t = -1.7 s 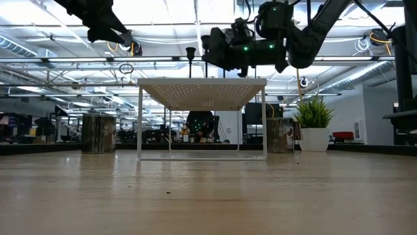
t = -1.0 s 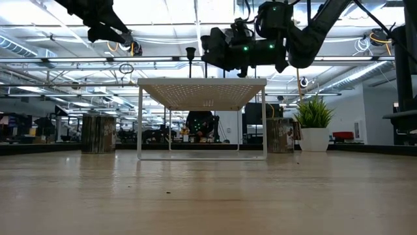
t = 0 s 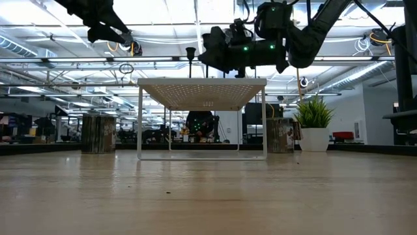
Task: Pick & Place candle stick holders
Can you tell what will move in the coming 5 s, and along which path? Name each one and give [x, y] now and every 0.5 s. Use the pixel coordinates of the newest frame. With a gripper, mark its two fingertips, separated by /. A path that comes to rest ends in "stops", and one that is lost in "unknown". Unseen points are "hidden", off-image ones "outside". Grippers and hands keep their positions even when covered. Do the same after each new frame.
robot's left gripper: [126, 42]/[128, 32] [127, 41]/[129, 31] [127, 41]/[129, 31] [127, 41]/[129, 31] [127, 41]/[129, 31] [127, 41]/[129, 31] [126, 42]/[129, 31] [124, 46]/[128, 37] [122, 48]/[128, 39] [122, 49]/[129, 38] [131, 68]/[144, 55]
robot's right gripper: [201, 58]/[204, 61] [199, 57]/[205, 62] [198, 56]/[207, 64] [198, 55]/[207, 63] [199, 54]/[209, 63] [214, 55]/[224, 62] [240, 54]/[249, 62] [256, 63]/[262, 68] [268, 64]/[274, 68] [289, 63]/[293, 70] [300, 59]/[303, 68]

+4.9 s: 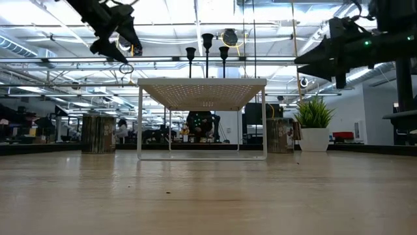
robot's left gripper: [129, 63]/[142, 50] [124, 87]/[140, 77] [113, 95]/[132, 85] [110, 96]/[133, 84] [136, 85]/[155, 66] [128, 88]/[149, 77] [110, 98]/[129, 95] [88, 103]/[105, 104] [87, 100]/[105, 99] [101, 102]/[119, 98] [102, 102]/[122, 98]
robot's right gripper: [298, 60]/[301, 68] [302, 65]/[305, 72] [302, 74]/[305, 80] stops

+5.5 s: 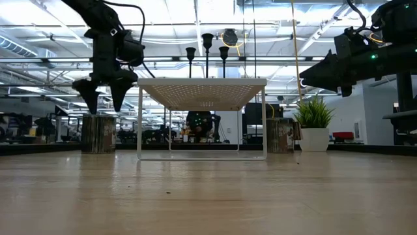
robot's left gripper: [91, 114]/[114, 111] [91, 119]/[113, 116] [85, 127]/[109, 124] [85, 130]/[109, 128] [87, 130]/[112, 128] [87, 130]/[111, 128] [87, 130]/[110, 129] [87, 130]/[110, 129] [83, 141]/[108, 139] stops

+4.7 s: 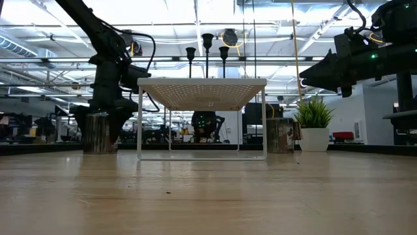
shiny metal can: [101, 134] [100, 134] [100, 134] [100, 126] [100, 110] [105, 83] [112, 54] [121, 31] [141, 33] [161, 35] [178, 40]
robot's left gripper: [84, 142]/[109, 141] [85, 142]/[107, 142] [85, 142]/[107, 142] [83, 137]/[103, 136] [86, 119]/[106, 117] [80, 99]/[101, 95] [94, 61]/[114, 50] [116, 48]/[137, 29] [137, 52]/[158, 30] [152, 55]/[173, 33] [172, 62]/[194, 43]

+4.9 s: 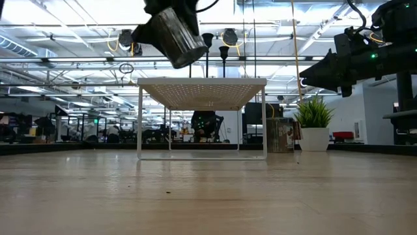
shiny metal can: [178, 38] [177, 50] [176, 53] [175, 52] [177, 53] [178, 54] [177, 57] [179, 57] stops
robot's left gripper: [172, 59]/[194, 37] [169, 69]/[192, 56] [161, 72]/[184, 63] [163, 72]/[186, 61] [165, 74]/[189, 62] [166, 74]/[190, 61] [164, 74]/[189, 60] [166, 74]/[192, 58] [167, 75]/[191, 59] stops

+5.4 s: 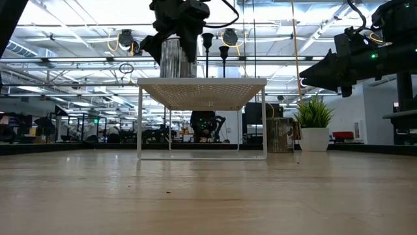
robot's left gripper: [168, 75]/[190, 62] [170, 75]/[188, 63] [170, 74]/[188, 63] [171, 74]/[186, 63] [171, 74]/[187, 64] [171, 74]/[187, 65] [173, 74]/[189, 61] [173, 75]/[189, 62] [172, 75]/[188, 63] [171, 74]/[187, 62] [173, 66]/[188, 54]

